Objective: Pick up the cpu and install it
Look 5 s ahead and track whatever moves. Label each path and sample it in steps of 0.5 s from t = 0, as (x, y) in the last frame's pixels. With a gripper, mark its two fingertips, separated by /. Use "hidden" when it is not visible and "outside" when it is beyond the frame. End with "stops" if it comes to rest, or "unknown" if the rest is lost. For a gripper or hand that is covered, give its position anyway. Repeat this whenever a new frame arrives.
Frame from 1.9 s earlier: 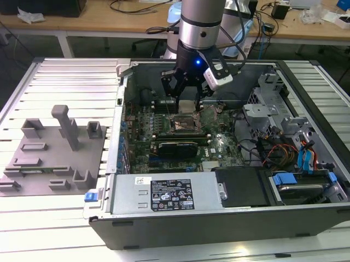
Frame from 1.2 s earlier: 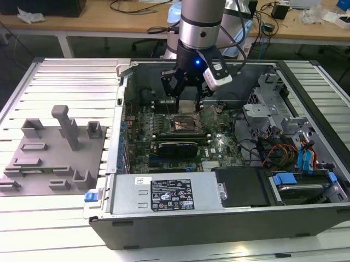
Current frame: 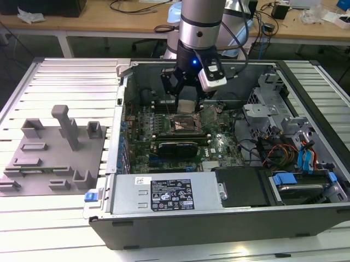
gripper: (195, 110)/(178, 108) (195, 110)/(178, 107) (194, 110)/(178, 107) (194, 111)/(178, 106) (194, 111)/(179, 105) (193, 112)/(180, 104) (193, 113)/(181, 104) (193, 113)/(181, 104) (192, 114)/(182, 103) stops

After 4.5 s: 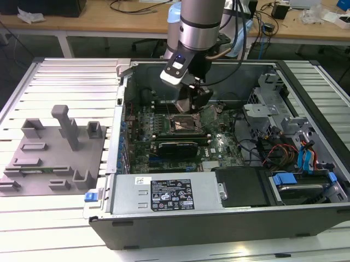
square silver CPU: (185, 105) (185, 105) (185, 105) (185, 106) (185, 107) (186, 109) (186, 111) (186, 112) (185, 114) (185, 116) (184, 117)
gripper: (191, 114)/(183, 103) (191, 114)/(184, 103) (190, 114)/(185, 103) (189, 115)/(186, 103) (189, 116)/(186, 104) (189, 119)/(186, 107) (191, 120)/(188, 109) (190, 123)/(188, 111) (190, 124)/(187, 112) (189, 124)/(186, 112) (187, 125)/(185, 114)

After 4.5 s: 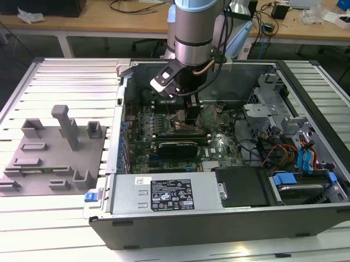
gripper: (189, 124)/(186, 112) (187, 125)/(185, 114) (186, 127)/(184, 115) (186, 128)/(184, 117) stops

